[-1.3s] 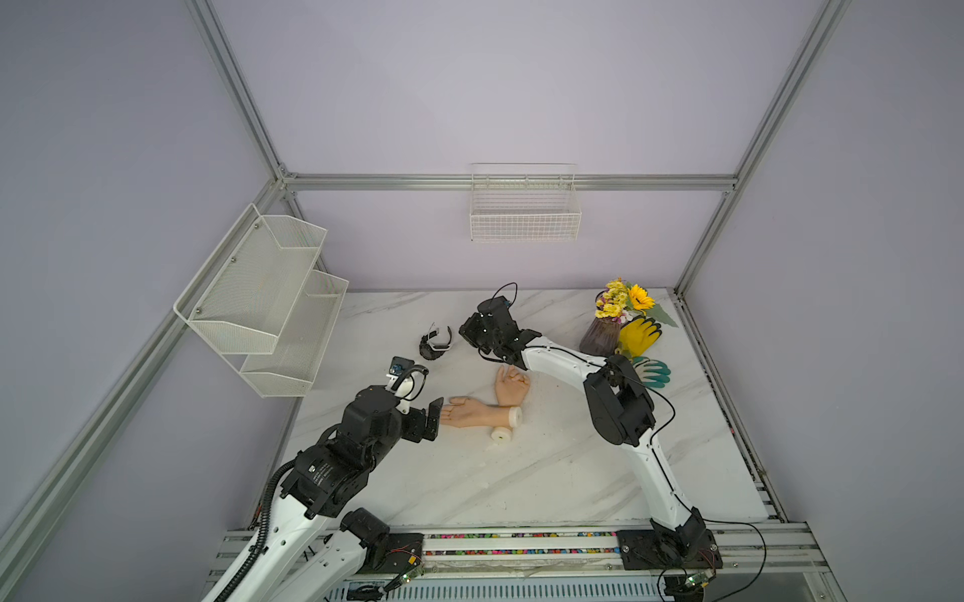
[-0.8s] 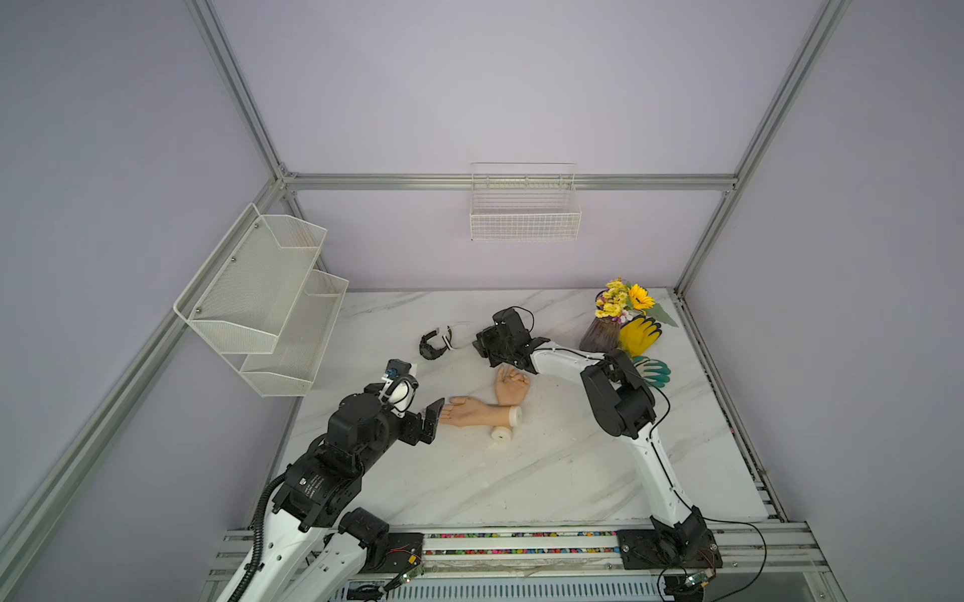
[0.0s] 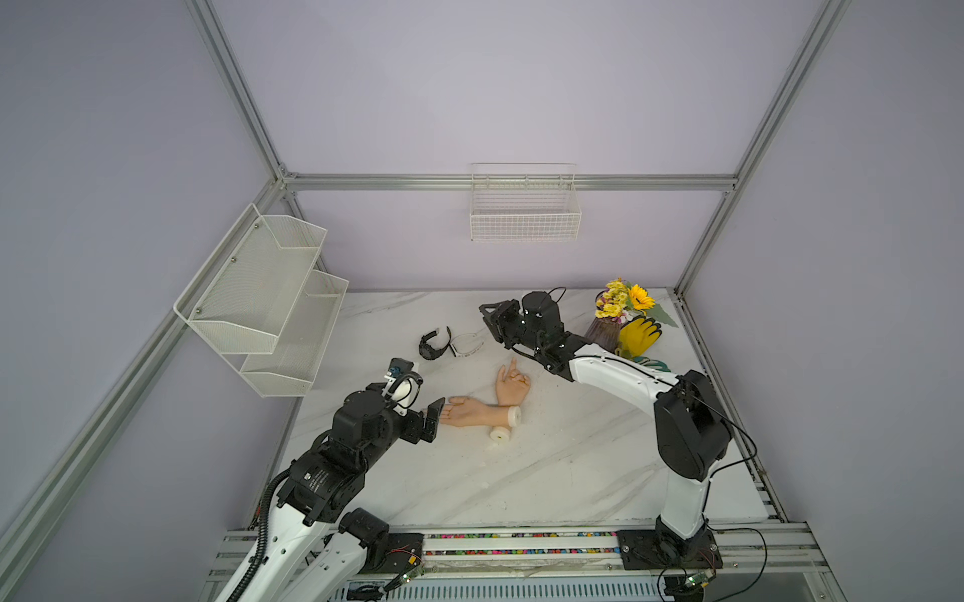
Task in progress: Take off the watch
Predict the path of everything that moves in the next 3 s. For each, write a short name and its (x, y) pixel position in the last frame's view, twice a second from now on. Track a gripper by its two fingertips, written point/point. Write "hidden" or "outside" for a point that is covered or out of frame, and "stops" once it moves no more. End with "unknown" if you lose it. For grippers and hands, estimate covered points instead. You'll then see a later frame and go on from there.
robot's left gripper: (403, 384)/(444, 400) (406, 386)/(446, 395) (375, 394)/(418, 391) (370, 389)/(410, 389) (361, 375)/(399, 371) stops
robot's right gripper: (479, 307)/(483, 318) (542, 322)/(550, 323) (632, 340)/(669, 357) (663, 345)/(700, 365) (644, 338)/(682, 350) stops

